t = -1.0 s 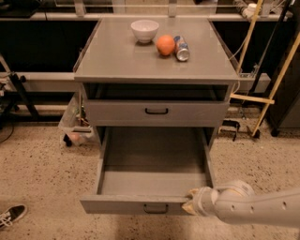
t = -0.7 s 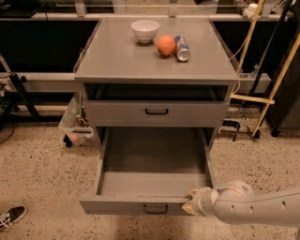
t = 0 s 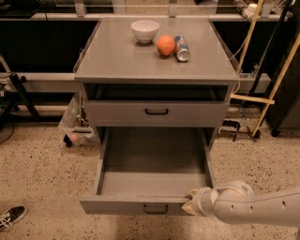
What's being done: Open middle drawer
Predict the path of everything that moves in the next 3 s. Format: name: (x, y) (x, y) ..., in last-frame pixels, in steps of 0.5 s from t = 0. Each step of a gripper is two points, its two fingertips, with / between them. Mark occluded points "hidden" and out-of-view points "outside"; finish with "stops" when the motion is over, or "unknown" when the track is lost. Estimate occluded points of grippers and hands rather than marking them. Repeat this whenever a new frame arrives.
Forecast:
robot gripper: (186, 196)/(182, 207) (192, 188)/(179, 216) (198, 180)/(176, 225) (207, 178)/(183, 226) (216, 176)/(190, 226) (231, 171)/(194, 223) (247, 176)/(188, 226)

